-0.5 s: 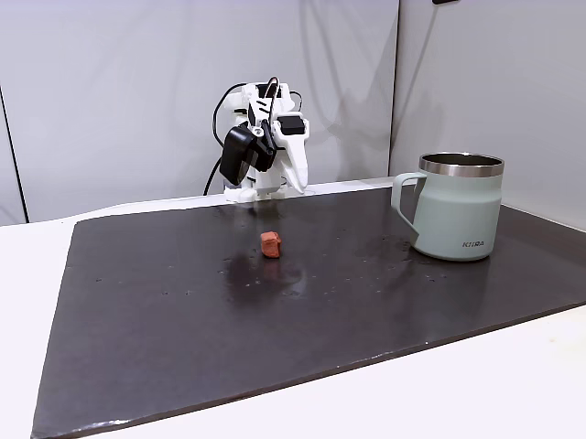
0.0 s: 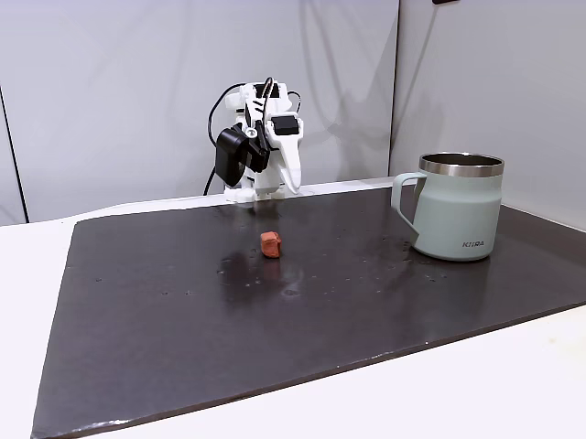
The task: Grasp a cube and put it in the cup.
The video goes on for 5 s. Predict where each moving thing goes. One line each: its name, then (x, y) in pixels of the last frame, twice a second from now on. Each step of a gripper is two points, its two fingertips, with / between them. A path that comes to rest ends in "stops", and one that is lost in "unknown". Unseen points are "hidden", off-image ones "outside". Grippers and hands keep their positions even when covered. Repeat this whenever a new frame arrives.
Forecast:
small red-orange cube: (270, 244) (270, 244) (270, 244) (270, 244) (270, 244) (270, 244) (270, 244) (270, 244) (268, 242) (266, 241) (266, 204)
white robot gripper: (297, 192)/(294, 191) (296, 175)/(293, 175) (295, 159)/(292, 159) (279, 161)/(277, 161) (279, 183)/(275, 183) (274, 201)/(268, 199) (274, 223)/(266, 216) (274, 239)/(265, 228) (270, 246)/(263, 233) (266, 250)/(261, 236) (266, 210)/(261, 201)

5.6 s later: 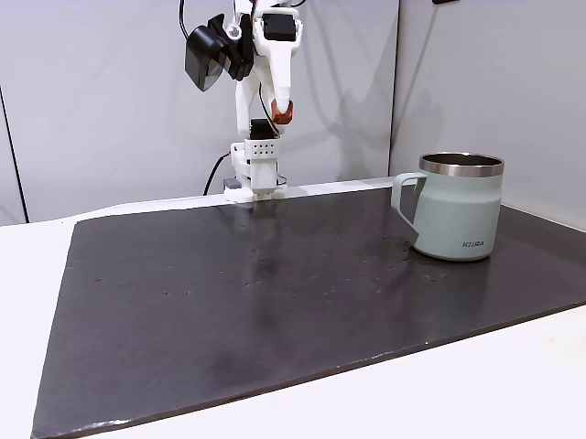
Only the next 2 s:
small red-orange cube: (282, 112) (355, 98) (417, 100) (462, 125) hidden
white robot gripper: (283, 112)/(277, 112) (360, 96)/(346, 103) (425, 97)/(405, 108) (472, 123)/(451, 134) (483, 115)/(450, 134)

